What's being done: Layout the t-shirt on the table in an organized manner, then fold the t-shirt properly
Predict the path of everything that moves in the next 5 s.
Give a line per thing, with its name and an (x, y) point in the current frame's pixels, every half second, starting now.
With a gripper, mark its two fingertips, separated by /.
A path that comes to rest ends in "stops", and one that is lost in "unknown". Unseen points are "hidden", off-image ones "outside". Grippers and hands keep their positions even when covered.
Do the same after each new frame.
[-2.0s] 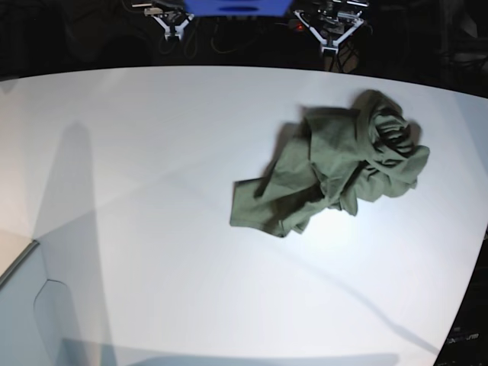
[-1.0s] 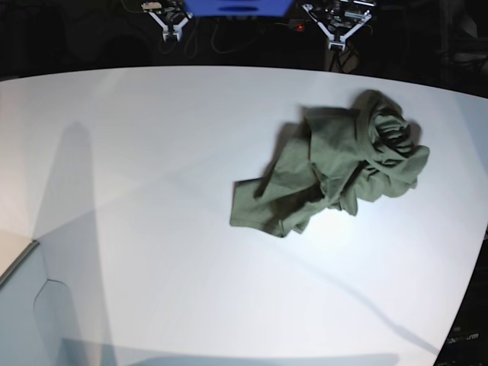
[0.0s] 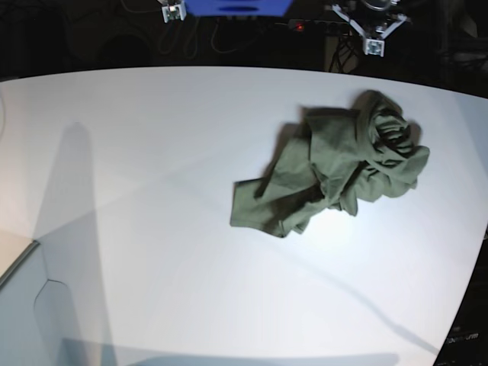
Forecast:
green t-shirt: (335, 164) (335, 164) (335, 164) (335, 164) (335, 164) (335, 164) (336, 165) (326, 179) (296, 220) (286, 221) (273, 222)
robot's left gripper: (364, 34)/(364, 34) (391, 82)/(388, 82) (405, 106)/(394, 106) (438, 110)/(406, 114) (463, 97)/(434, 106) (470, 99)/(441, 109) (466, 93)/(439, 104) (470, 107)/(442, 118) (455, 136)/(426, 146) (381, 148)/(351, 155) (333, 161)/(331, 161)
robot's right gripper: (192, 3)/(191, 3) (175, 76)/(173, 76) (173, 122)/(172, 122) (255, 171)/(227, 181) (333, 178)/(310, 195) (320, 167)/(298, 183) (328, 179)/(305, 191) (312, 267)/(310, 268) (213, 249)/(211, 250) (194, 230)/(193, 230) (196, 209)/(195, 209)

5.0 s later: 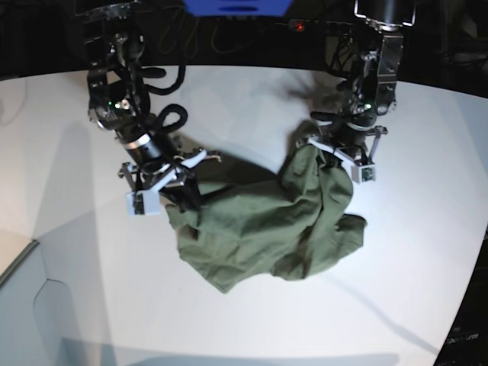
green t-shirt: (273, 222) (287, 246) (273, 281) (271, 297) (267, 309) (225, 240) (203, 226) (203, 226) (204, 226) (210, 226) (217, 226)
robot's left gripper: (333, 161)/(331, 161) (411, 282)/(410, 282) outside outside outside outside (306, 319)/(281, 322) (320, 207)/(298, 210) (310, 190)/(288, 193) (302, 193)/(280, 196) (328, 221)/(327, 221)
robot's right gripper: (196, 209)/(195, 209) (175, 232)/(174, 232) (160, 263)/(159, 263) (146, 291)/(144, 291) (120, 311)/(118, 310) (96, 250)/(95, 249) (104, 228)/(103, 228) (108, 224)/(106, 224) (114, 216)/(113, 215) (114, 216)/(113, 216) (121, 212)/(120, 212)

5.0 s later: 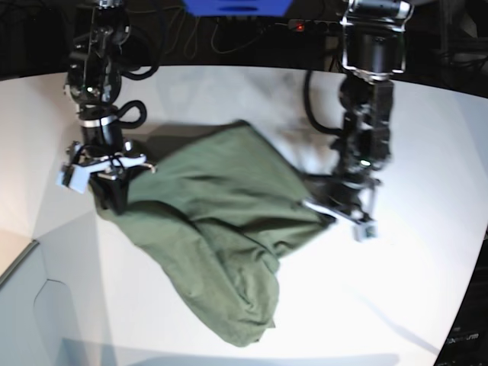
green t-shirt: (217, 226) (293, 217) (313, 201) (326, 196) (326, 199) (309, 216) (301, 305) (206, 336) (236, 300) (258, 194) (259, 203)
robot's left gripper: (328, 221)/(327, 221) (459, 242)/(458, 243) (470, 190)/(469, 190) (477, 180)/(476, 181) (476, 178)/(475, 178) (482, 225)/(481, 225) outside outside outside (418, 185)/(417, 186) (422, 191)/(420, 192)
robot's right gripper: (121, 212)/(120, 212) (236, 178)/(235, 178) (264, 124)/(243, 128) (194, 134)/(172, 134) (227, 134)/(209, 136) (164, 209)/(162, 209) (117, 326)/(115, 326) outside (47, 303)/(45, 302) (91, 150)/(89, 149) (100, 155)/(98, 154)

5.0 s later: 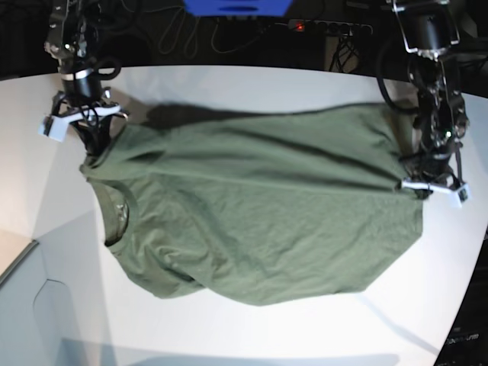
green t-shirt: (259, 203) (260, 206) (261, 208) (262, 203) (264, 188) (264, 184) (264, 182) (263, 181) (263, 181) (265, 181) (267, 200)
robot's left gripper: (422, 191)/(420, 192) (456, 142)/(438, 161) (421, 113)/(401, 127) (414, 122)/(414, 122) (461, 145)/(460, 145) (462, 145)/(462, 145) (467, 151)/(467, 151) (468, 152)/(468, 152) (466, 148)/(466, 148) (466, 148)/(466, 148) (485, 167)/(485, 167)
robot's right gripper: (100, 155)/(98, 154) (123, 152)/(121, 151) (134, 142)/(132, 142) (133, 117)/(131, 116) (130, 112)/(118, 111) (88, 120)/(77, 116) (124, 115)/(113, 111) (124, 106)/(112, 102) (136, 105)/(115, 99) (156, 102)/(140, 98) (130, 140)/(128, 140)

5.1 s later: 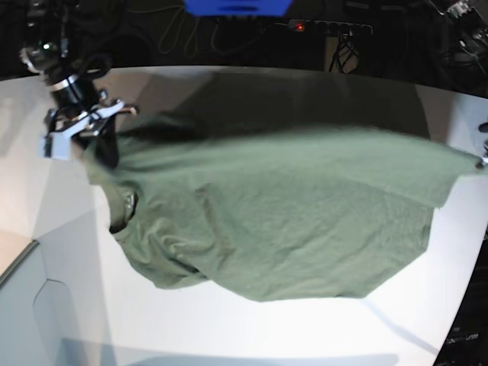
green t-shirt: (267, 205) (220, 250) (103, 255) (76, 255) (192, 236) (237, 230) (213, 200) (202, 185) (180, 178) (160, 173) (162, 168)
robot's left gripper: outside outside outside outside outside outside (374, 261)/(357, 269) (289, 215)/(271, 219) (285, 174)/(269, 176) (207, 150)/(205, 149) (239, 187)/(209, 178)
robot's right gripper: (114, 163)/(112, 163) (72, 302)/(70, 302) outside outside outside (199, 355)/(196, 355) (111, 240)/(108, 240) (89, 200)/(87, 200) (97, 186)/(95, 186) (86, 191)/(84, 191) (75, 195)/(73, 194)

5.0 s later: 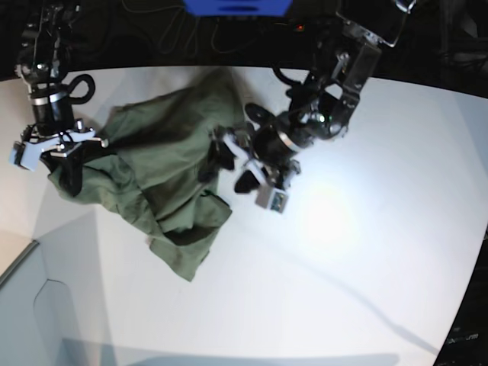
green t-shirt: (162, 168) (164, 168) (179, 183) (197, 201) (216, 220) (242, 186) (250, 167) (259, 163) (259, 166) (264, 180) (269, 194)
robot's left gripper: (239, 187)/(209, 178) (234, 218)/(206, 219) (219, 206)/(202, 205) (265, 278)/(264, 279) (364, 295)/(362, 295) (401, 210)/(399, 211) (388, 136)/(365, 145) (449, 185)/(430, 201) (407, 178)/(392, 196) (380, 180)/(376, 184) (404, 242)/(403, 243)
robot's right gripper: (75, 195)/(73, 194) (75, 196)/(73, 196) (78, 188)/(76, 187) (69, 201)/(67, 201) (64, 269)/(62, 268) (105, 247)/(103, 247) (110, 222)/(108, 222) (110, 222)/(108, 222) (112, 220)/(110, 220) (112, 220)/(110, 220) (109, 238)/(107, 238)

